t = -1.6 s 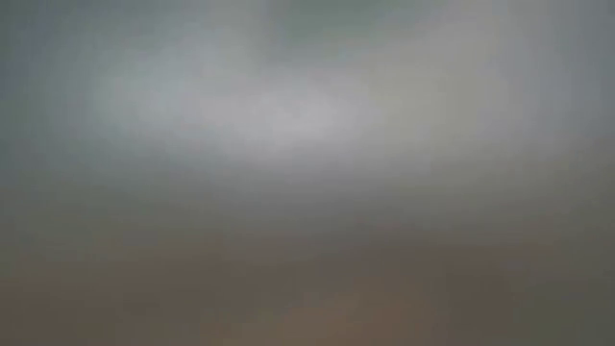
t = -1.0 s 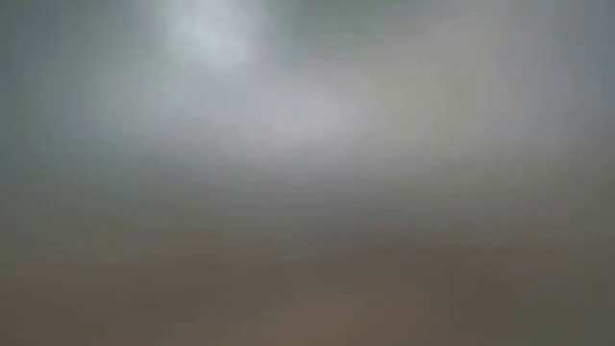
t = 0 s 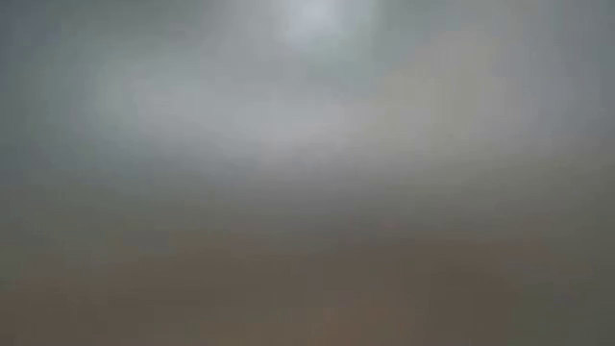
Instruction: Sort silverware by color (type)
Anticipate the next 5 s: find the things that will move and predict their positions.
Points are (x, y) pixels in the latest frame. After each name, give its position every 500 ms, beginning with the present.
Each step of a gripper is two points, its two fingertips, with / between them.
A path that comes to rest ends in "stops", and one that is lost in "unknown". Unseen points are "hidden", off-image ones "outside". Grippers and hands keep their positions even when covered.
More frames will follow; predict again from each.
robot's left gripper: (226, 9)/(226, 9) (244, 11)/(244, 11) outside outside outside outside (99, 68)/(99, 68) (107, 134)/(102, 134) (128, 162)/(125, 164) (143, 185)/(145, 186) (152, 195)/(146, 197)
robot's right gripper: (288, 102)/(296, 99) (313, 84)/(321, 82) (336, 116)/(342, 113) (341, 125)/(346, 121) (339, 129)/(345, 125) (328, 134)/(334, 133) (331, 137)/(336, 135) (338, 144)/(343, 141) stops

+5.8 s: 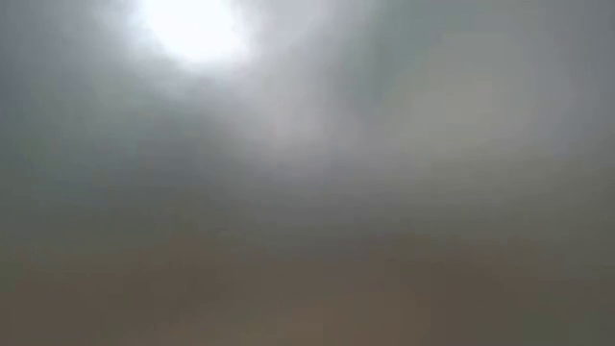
robot's left gripper: (141, 210)/(132, 211) (143, 206)/(137, 206) (145, 203)/(139, 203) (150, 205)/(145, 206) (143, 209)/(137, 209) (149, 215)/(143, 216) (144, 216)/(144, 216) (157, 194)/(156, 194) (221, 143)/(221, 143) (265, 99)/(265, 99) (277, 85)/(277, 85)
robot's right gripper: (336, 141)/(340, 139) (333, 139)/(337, 137) (333, 139)/(337, 137) (333, 139)/(337, 137) (333, 139)/(337, 137) (333, 139)/(337, 137) (330, 137)/(334, 135) (332, 137)/(337, 135) (329, 135)/(335, 134) (280, 105)/(285, 107) (274, 107)/(279, 109)

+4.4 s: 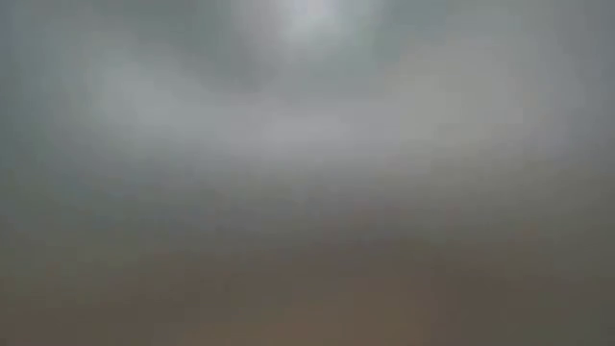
robot's left gripper: (267, 97)/(267, 97) (276, 87)/(276, 87) (278, 80)/(278, 80) (275, 77)/(275, 77) (275, 70)/(275, 70) (275, 69)/(275, 69) (273, 65)/(273, 65) (294, 75)/(294, 75) (304, 80)/(304, 80) stops
robot's right gripper: (283, 108)/(288, 111) (274, 107)/(279, 109) (278, 107)/(283, 109) (274, 100)/(279, 102) (273, 96)/(279, 97) (272, 93)/(277, 94) (292, 86)/(297, 86) (300, 99)/(305, 100) (306, 102)/(310, 103) (307, 99)/(311, 100) (304, 96)/(308, 96)

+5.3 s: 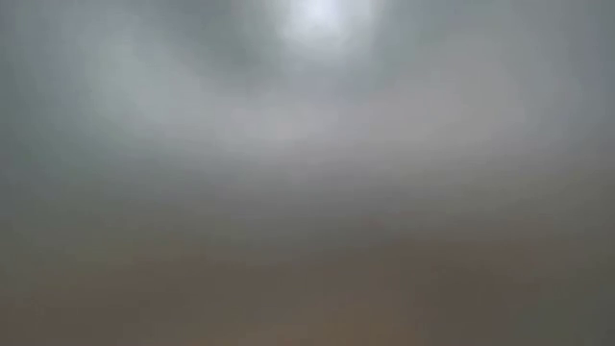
robot's left gripper: (304, 76)/(304, 76) (302, 73)/(302, 73) (303, 68)/(303, 68) (303, 69)/(303, 69) (305, 69)/(305, 69) (306, 67)/(306, 67) (302, 76)/(309, 72) (347, 46)/(348, 32) (340, 84)/(346, 73) (303, 122)/(313, 117) (289, 121)/(301, 117)
robot's right gripper: (326, 99)/(330, 98) (318, 102)/(322, 103) (307, 101)/(312, 103) (307, 99)/(310, 100) (303, 93)/(306, 94) (304, 93)/(304, 93) (321, 97)/(321, 97) (376, 72)/(376, 72) (436, 78)/(436, 78) (546, 9)/(546, 9) outside

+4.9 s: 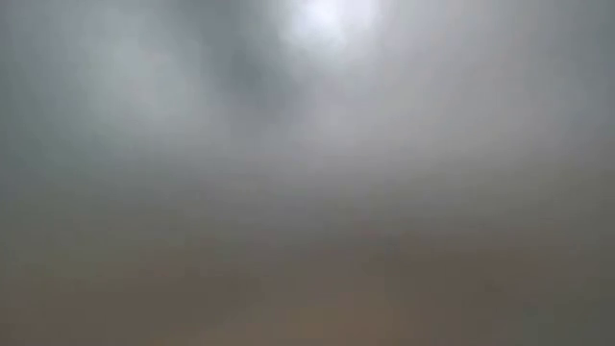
robot's left gripper: (289, 121)/(301, 117) (289, 121)/(301, 117) (274, 138)/(285, 137) (198, 155)/(202, 162) (176, 177)/(173, 183) (176, 186)/(168, 188) (182, 190)/(173, 192) (174, 205)/(165, 207) (168, 207)/(161, 207) (183, 196)/(178, 197) (176, 198)/(171, 199)
robot's right gripper: outside outside outside (612, 100)/(595, 110) (438, 117)/(436, 121) (421, 113)/(420, 117) (420, 114)/(419, 118) (408, 113)/(406, 116) stops

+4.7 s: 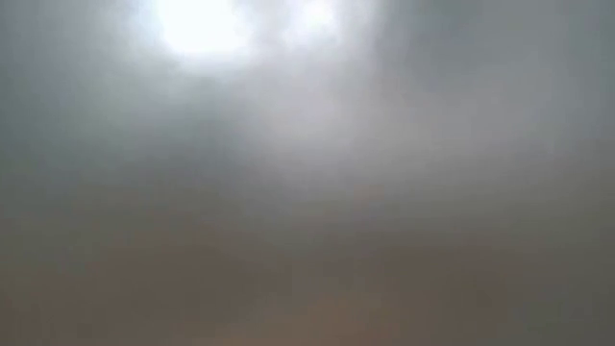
robot's left gripper: (186, 194)/(181, 195) (174, 200)/(169, 200) (176, 200)/(170, 201) (173, 200)/(168, 201) (173, 200)/(167, 201) (186, 190)/(182, 191) (178, 208)/(174, 208) (163, 199)/(159, 199) (154, 200)/(150, 199) (149, 199)/(145, 198) (145, 207)/(140, 207)
robot's right gripper: (407, 114)/(405, 117) (407, 114)/(404, 117) (407, 114)/(404, 117) (407, 114)/(404, 117) (399, 116)/(396, 119) (400, 119)/(397, 121) (400, 121)/(398, 123) (403, 122)/(400, 125) (403, 123)/(400, 125) (396, 120)/(392, 122) (396, 120)/(393, 123)

